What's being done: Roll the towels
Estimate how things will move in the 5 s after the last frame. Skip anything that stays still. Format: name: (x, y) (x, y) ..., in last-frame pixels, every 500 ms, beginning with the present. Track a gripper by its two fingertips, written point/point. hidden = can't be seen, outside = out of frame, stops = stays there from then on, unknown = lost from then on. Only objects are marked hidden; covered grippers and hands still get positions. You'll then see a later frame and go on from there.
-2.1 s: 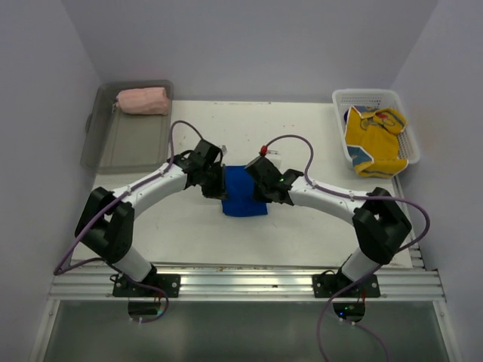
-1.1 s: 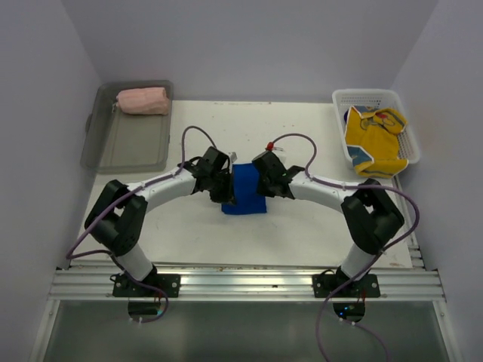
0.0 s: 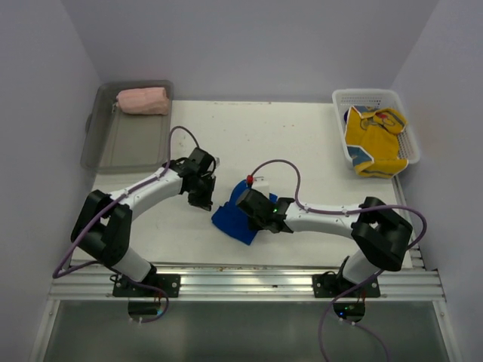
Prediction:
robot's left gripper: (211, 209)/(211, 209) (203, 202)/(203, 202) (203, 208)/(203, 208) (202, 218)/(218, 213) (206, 228)/(221, 222) (213, 226)/(225, 218) (219, 222)/(219, 222) (216, 220)/(216, 220) (216, 220)/(216, 220) (207, 215)/(220, 208) (205, 209)/(217, 203)
robot's right gripper: (250, 223)/(254, 222) (237, 233)/(244, 224) (234, 240)/(238, 232) (233, 238)/(233, 238) (236, 232)/(236, 232) (233, 233)/(233, 233) (234, 233)/(234, 233) (223, 231)/(231, 221) (225, 233)/(226, 231) (228, 224)/(228, 224) (229, 221)/(229, 221)

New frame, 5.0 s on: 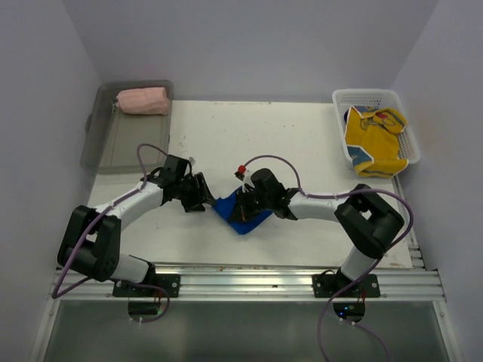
robot's left gripper: (205, 209)/(216, 203) (215, 207)/(217, 207) (208, 202)/(215, 199) (225, 206)/(225, 206) (231, 206)/(231, 206) (235, 203)/(235, 203) (235, 203)/(235, 203) (236, 203)/(236, 203) (239, 200)/(239, 200) (243, 191)/(243, 191) (218, 172)/(232, 168)
robot's right gripper: (229, 220)/(229, 220) (233, 215)/(233, 215) (235, 216)/(235, 216) (236, 216)/(236, 216) (238, 217)/(238, 217) (243, 212)/(250, 213) (233, 208)/(233, 208) (240, 218)/(246, 212) (239, 221)/(247, 214) (243, 219)/(243, 219) (242, 220)/(243, 220)

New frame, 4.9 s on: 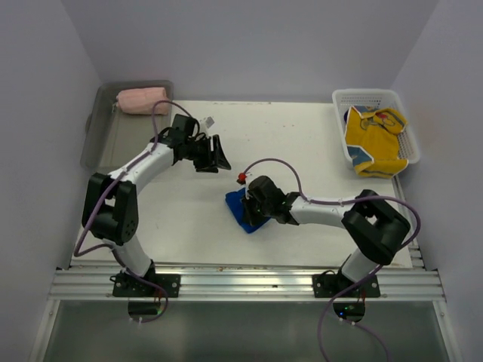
blue towel: (248, 209) (248, 212) (248, 213) (248, 213) (248, 213) (246, 212) (243, 214) (244, 215) (242, 216) (240, 216) (240, 211)
robot's left gripper: (220, 171)/(231, 168) (213, 202)/(231, 196) (227, 208)/(233, 207) (230, 208)/(231, 208) (229, 209)/(230, 209) (218, 202)/(235, 197) (214, 210)/(233, 204) (224, 215)/(233, 212) (226, 215)/(228, 214) (225, 214)/(227, 213) (218, 214)/(235, 207)
robot's right gripper: (243, 220)/(243, 220) (238, 224)/(238, 224) (239, 224)/(239, 224) (232, 222)/(244, 214) (234, 230)/(243, 220) (241, 225)/(241, 225) (235, 222)/(235, 222) (235, 224)/(236, 224) (230, 223)/(241, 215) (229, 229)/(236, 218) (240, 219)/(241, 218)

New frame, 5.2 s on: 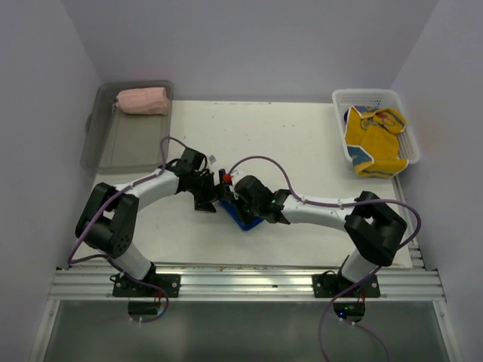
robot's left gripper: (217, 210)/(235, 203) (218, 212)/(236, 205) (225, 211)/(231, 208) (227, 209)/(229, 208) (227, 209)/(230, 208) (216, 203)/(232, 195) (215, 204)/(231, 196) (225, 211)/(239, 204) (232, 205)/(236, 203) (230, 205)/(235, 203) (224, 208)/(239, 200)
robot's right gripper: (238, 217)/(238, 217) (235, 221)/(236, 220) (239, 223)/(240, 223) (229, 215)/(240, 207) (234, 224)/(242, 214) (242, 215)/(242, 215) (237, 211)/(237, 211) (238, 214)/(238, 214) (241, 210)/(254, 208) (233, 223)/(245, 212) (242, 217)/(244, 215)

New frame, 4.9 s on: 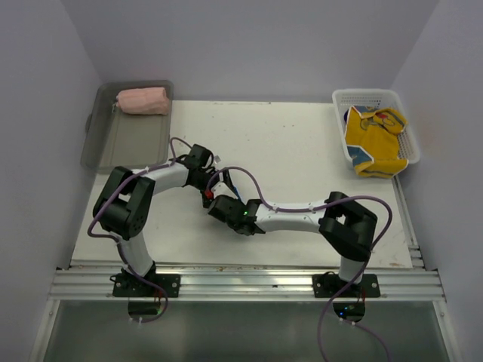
blue towel: (237, 207) (235, 204) (235, 207) (235, 204) (224, 175) (167, 111) (153, 110) (143, 110) (143, 112) (146, 118) (146, 121)
robot's left gripper: (224, 208)/(239, 200) (225, 208)/(240, 199) (230, 205)/(235, 202) (231, 204)/(234, 202) (230, 167)/(233, 165) (153, 104)/(155, 101) (150, 107)/(151, 104) (140, 109)/(140, 106) (139, 109)/(140, 107) (141, 122)/(142, 108) (144, 126)/(144, 107)
robot's right gripper: (241, 217)/(243, 215) (241, 216)/(243, 214) (236, 220)/(238, 219) (237, 217)/(248, 211) (260, 195)/(274, 190) (262, 204)/(276, 199) (258, 211)/(271, 206) (249, 208)/(263, 204) stops

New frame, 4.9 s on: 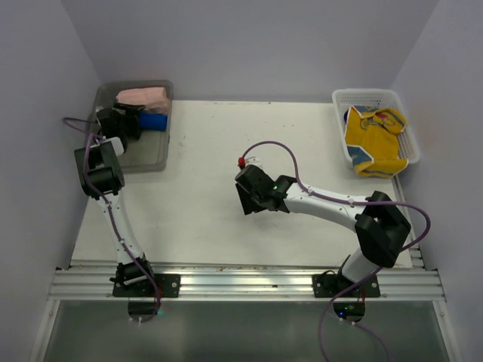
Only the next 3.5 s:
robot's left gripper: (143, 125)/(144, 107) (143, 131)/(145, 110) (143, 134)/(147, 114) (143, 126)/(148, 106) (147, 133)/(151, 113) (136, 129)/(144, 108) (162, 108)/(185, 96) (201, 165)/(228, 165)
robot's right gripper: (247, 207)/(260, 202) (247, 207)/(260, 202) (246, 207)/(260, 202) (247, 206)/(260, 202) (246, 206)/(259, 201) (244, 204)/(259, 199) (260, 185)/(287, 179) (291, 176)/(320, 180)

